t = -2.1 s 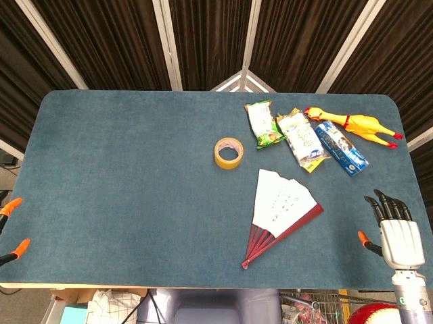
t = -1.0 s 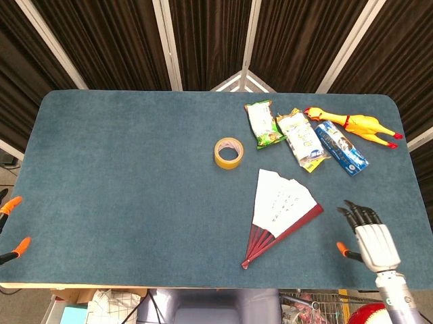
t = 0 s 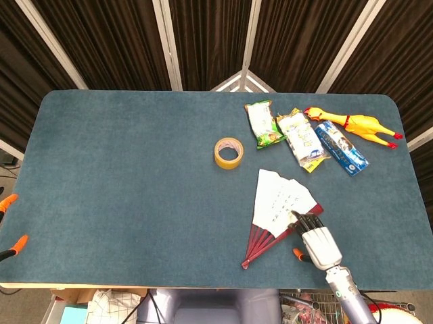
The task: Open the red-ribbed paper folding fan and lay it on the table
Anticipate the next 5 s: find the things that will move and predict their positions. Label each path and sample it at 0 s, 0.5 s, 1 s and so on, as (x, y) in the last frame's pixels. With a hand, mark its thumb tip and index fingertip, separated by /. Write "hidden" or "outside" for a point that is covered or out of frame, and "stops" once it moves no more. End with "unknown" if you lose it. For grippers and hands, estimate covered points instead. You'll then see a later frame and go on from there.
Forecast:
red-ribbed paper folding fan: (279, 211) (279, 211) (281, 213) (285, 214) (283, 211) (273, 192) (245, 173) (214, 169) (180, 180) (145, 201) (130, 215)
left robot hand: (26, 236)/(16, 196) (29, 235)/(19, 195) (29, 235)/(19, 195) (31, 236)/(22, 195) (32, 236)/(24, 196) (39, 234)/(32, 194) (62, 231)/(58, 191) (91, 221)/(90, 181) (113, 218)/(109, 177) (131, 221)/(130, 176) (144, 224)/(143, 185)
right robot hand: (294, 250)/(289, 225) (290, 245)/(286, 226) (289, 242)/(288, 229) (294, 238)/(292, 227) (288, 232)/(286, 223) (270, 200)/(270, 192) (254, 179)/(253, 170) (225, 172)/(225, 164) (193, 183)/(195, 175) (163, 204)/(167, 196) (151, 217)/(155, 209)

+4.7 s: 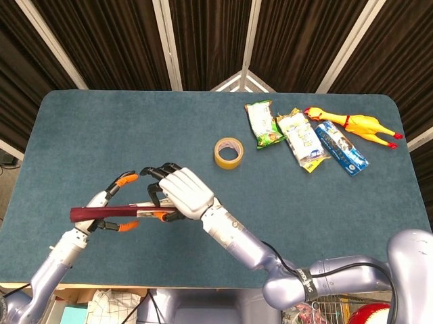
red-ribbed paper folding fan: (134, 211) (127, 217) (137, 214) (150, 203) (153, 203) (154, 204) (167, 201) (180, 190) (194, 175) (207, 159) (218, 153)
left robot hand: (138, 223)/(137, 176) (147, 225)/(147, 190) (149, 220)/(148, 200) (148, 213)/(148, 196) (155, 217)/(155, 181) (169, 220)/(172, 183) (168, 212)/(169, 191) (156, 200)/(154, 189) (143, 190)/(142, 182) (142, 184)/(141, 176) (152, 182)/(151, 174)
right robot hand: (154, 213)/(158, 205) (150, 219)/(153, 211) (158, 216)/(161, 208) (171, 207)/(175, 199) (172, 207)/(176, 199) (173, 208)/(176, 200) (181, 201)/(184, 193) (200, 188)/(203, 181) (231, 170)/(235, 162) (259, 159)/(262, 151) (275, 162)/(276, 153)

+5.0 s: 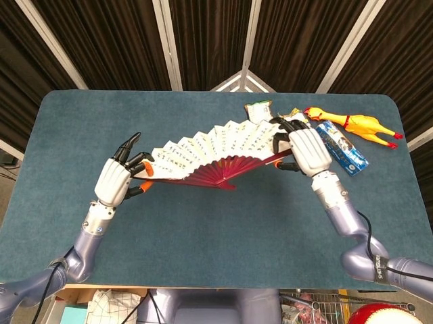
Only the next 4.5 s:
red-ribbed paper folding fan: (218, 153) (237, 146) (242, 155) (259, 160) (275, 166) (288, 175) (282, 177) (277, 180) stops
left robot hand: (152, 182)/(151, 174) (158, 183)/(158, 176) (164, 186)/(165, 179) (161, 186)/(166, 166) (148, 189)/(154, 158) (98, 202)/(95, 164) (68, 213)/(61, 173) (63, 212)/(55, 173) (51, 220)/(45, 179) (41, 231)/(32, 188)
right robot hand: (275, 162)/(276, 153) (294, 161)/(296, 153) (300, 173)/(302, 164) (310, 182)/(306, 156) (322, 192)/(312, 151) (337, 200)/(327, 159) (336, 203)/(323, 162) (345, 202)/(332, 161) (334, 217)/(329, 170) (348, 243)/(356, 198)

